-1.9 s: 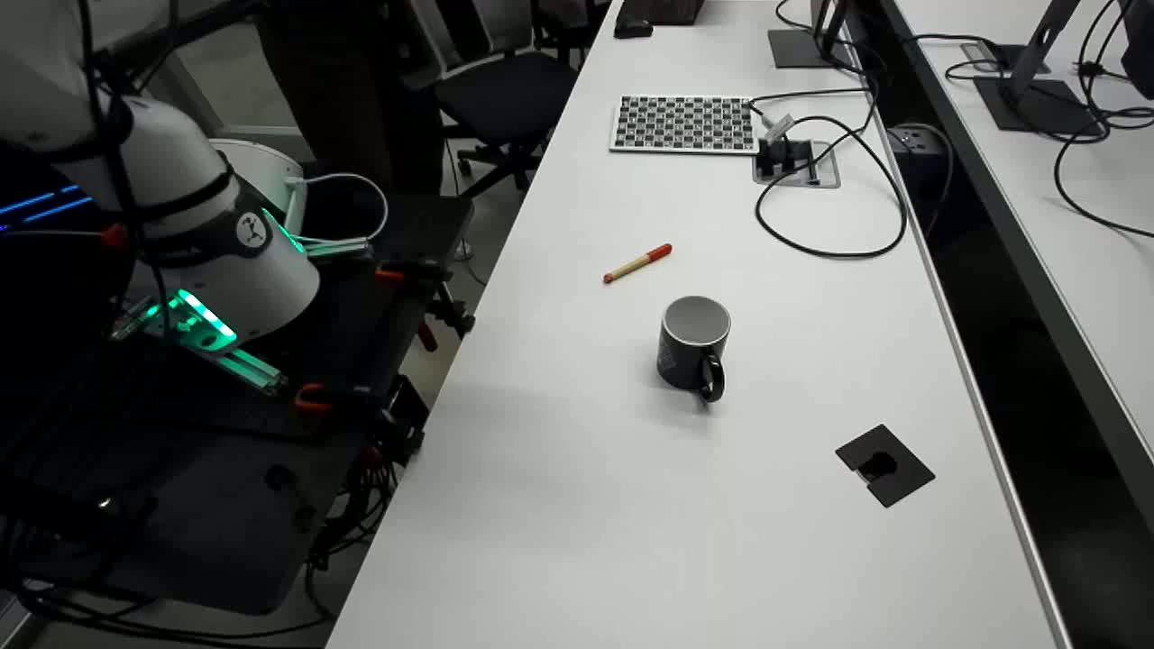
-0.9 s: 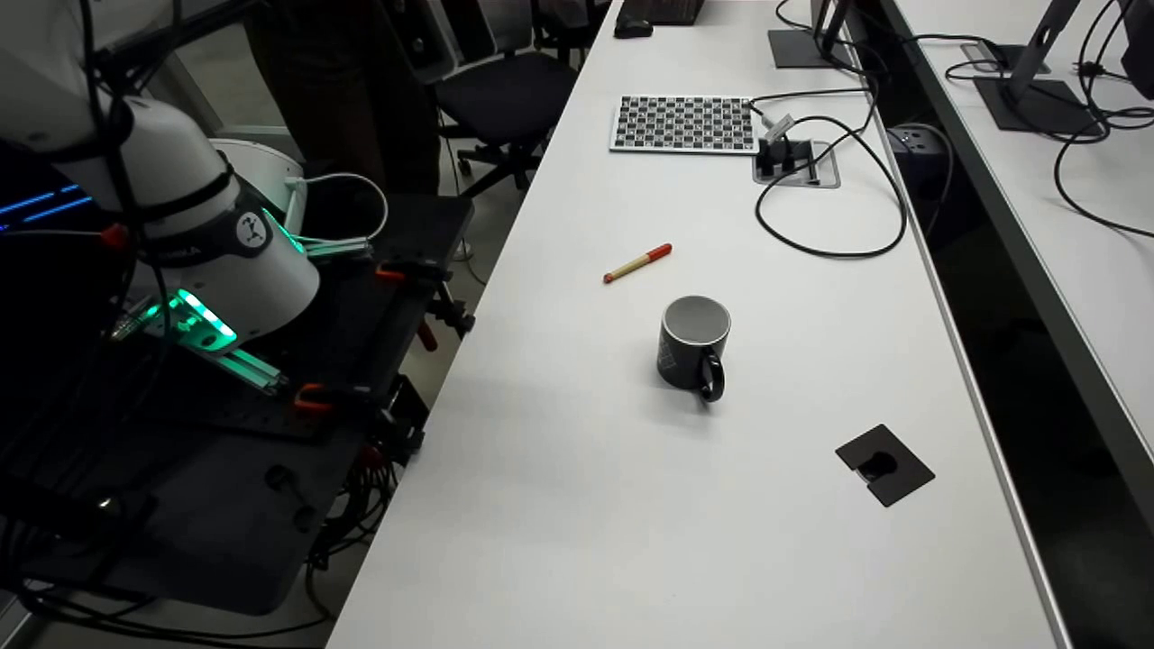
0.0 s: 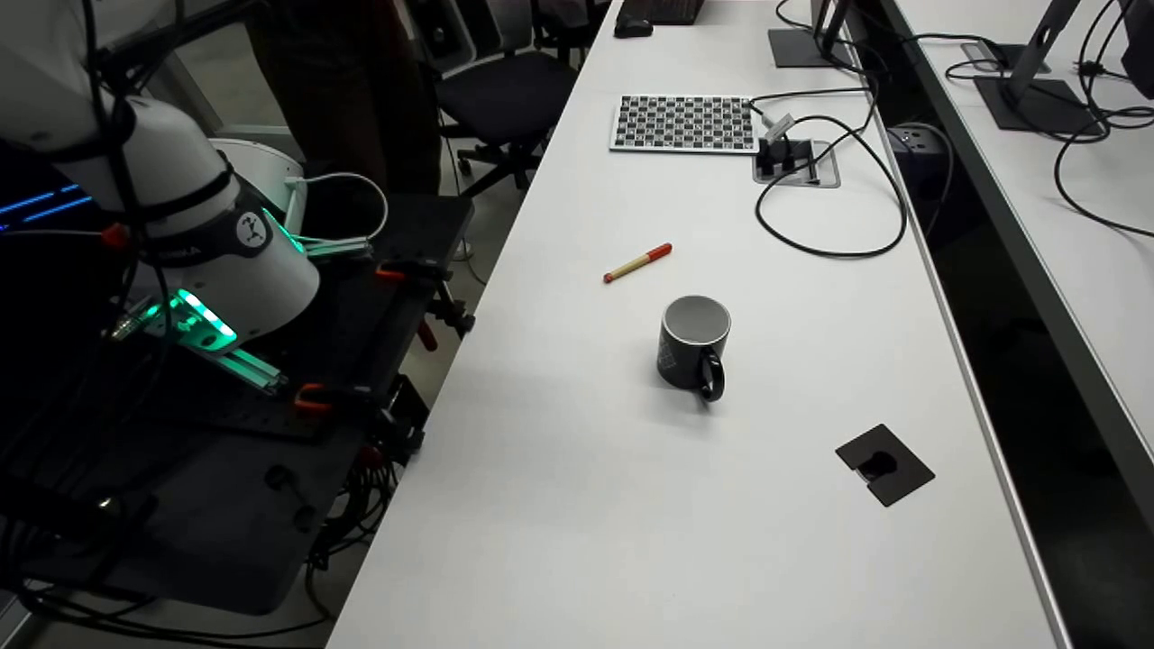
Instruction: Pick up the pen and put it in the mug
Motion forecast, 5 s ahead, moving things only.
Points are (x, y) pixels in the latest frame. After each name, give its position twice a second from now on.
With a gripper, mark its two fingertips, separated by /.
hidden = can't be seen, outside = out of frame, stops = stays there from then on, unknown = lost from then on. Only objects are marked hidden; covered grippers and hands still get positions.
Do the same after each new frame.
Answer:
gripper: (463, 69)/(494, 56) (554, 57)/(527, 47) (564, 67)/(533, 55) (604, 49)/(552, 41) (641, 75)/(571, 64) (676, 107)/(607, 89) (682, 137)/(623, 115) (701, 134)/(645, 112) (705, 163)/(662, 135) (681, 173)/(643, 143) (688, 178)/(652, 148)

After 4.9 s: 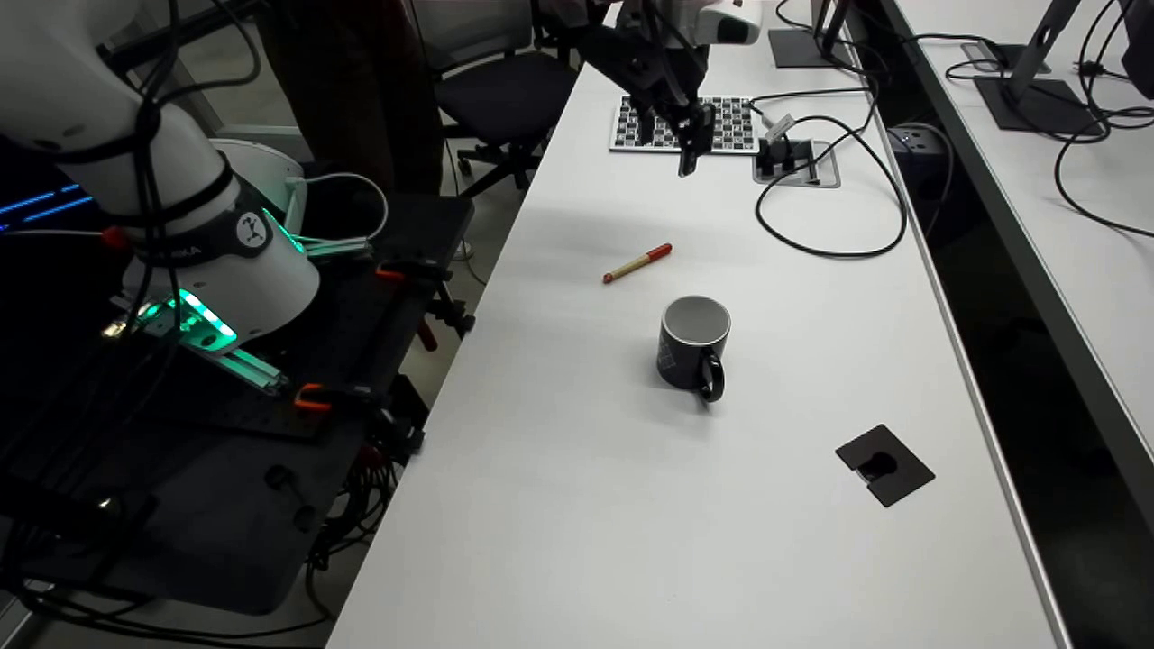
gripper: (686, 176)/(649, 146) (677, 190)/(643, 160) (663, 214)/(633, 183) (668, 228)/(639, 198) (670, 231)/(640, 203) (675, 232)/(643, 206) (683, 249)/(652, 221) (678, 267)/(651, 240) (675, 259)/(663, 247) (674, 255)/(669, 249) (687, 247)/(682, 242)

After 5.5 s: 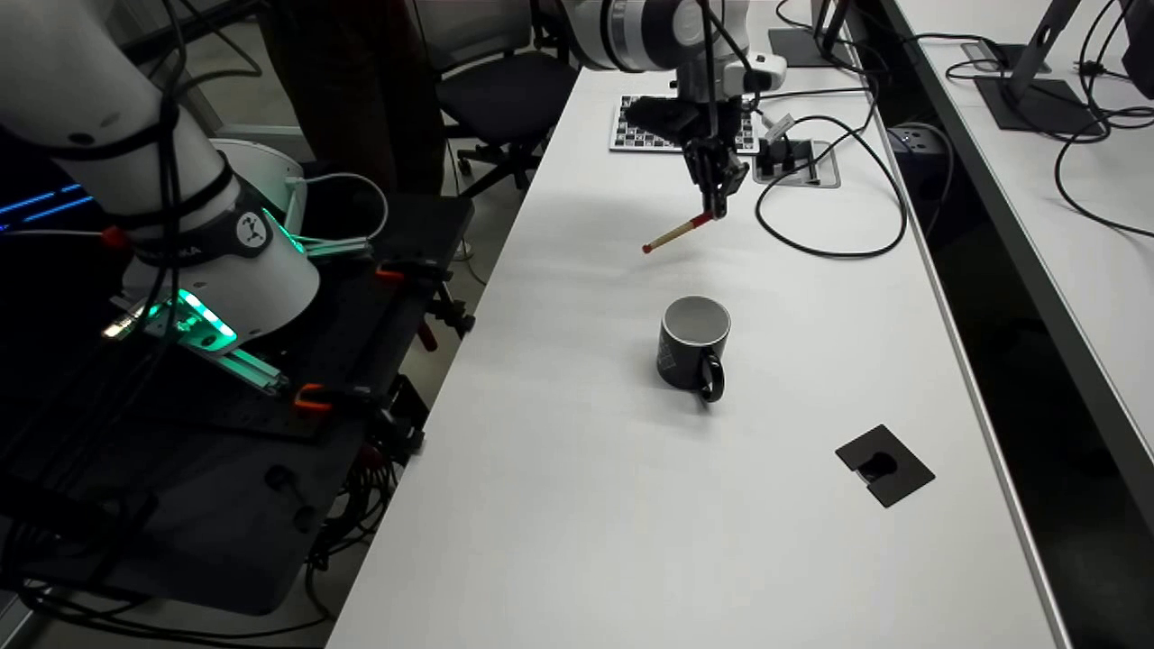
red-capped pen: (680, 231) (720, 212) (746, 200) (769, 189) (778, 183) (761, 188) (760, 192) (754, 209) (748, 227) (740, 231) (732, 235)
gripper: (719, 218)/(712, 215) (763, 190)/(757, 186) (765, 191)/(759, 188) (818, 152)/(811, 148) (824, 144)/(820, 139) (804, 152)/(801, 146) (808, 156)/(806, 150) (811, 182)/(813, 175) (795, 200)/(800, 191) (769, 208)/(775, 200) (770, 208)/(775, 201)

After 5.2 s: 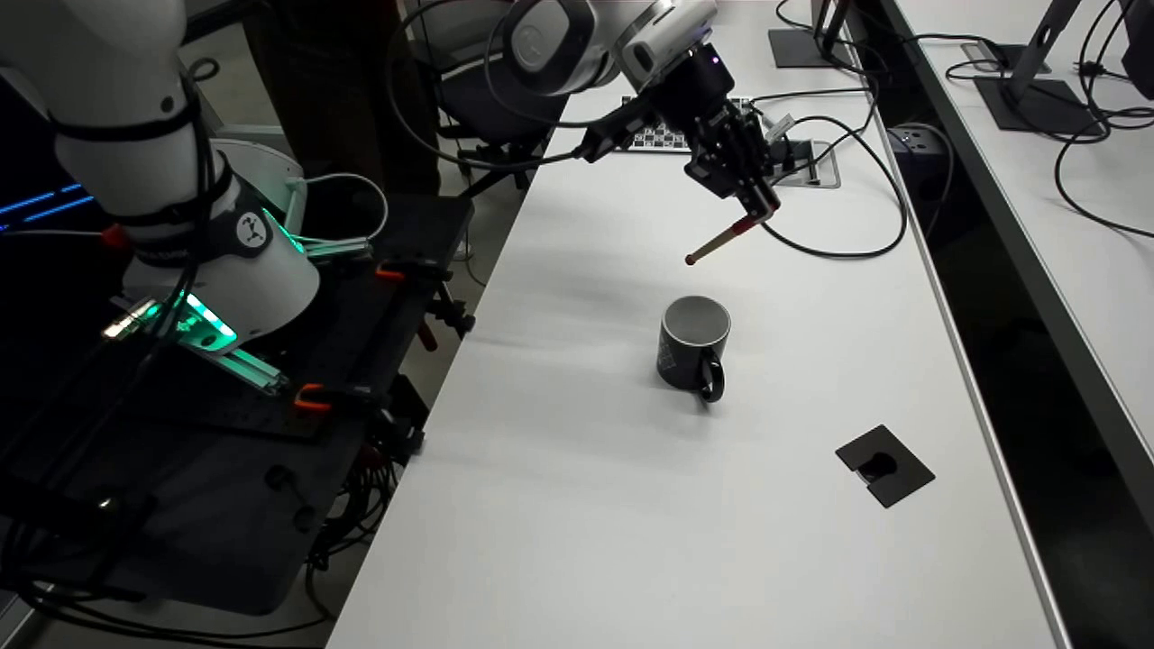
red-capped pen: (728, 236) (732, 259) (728, 274) (728, 277) (732, 272) (734, 272) (735, 272) (727, 283) (700, 324) stops
gripper: (768, 218)/(773, 210) (774, 243)/(782, 235) (760, 265)/(770, 258) (752, 271)/(764, 264) (758, 259)/(769, 253) (761, 257)/(773, 250) (761, 257)/(773, 250) (760, 259)/(772, 253) (740, 263)/(781, 241) (728, 251)/(782, 223) (732, 204)/(761, 181)

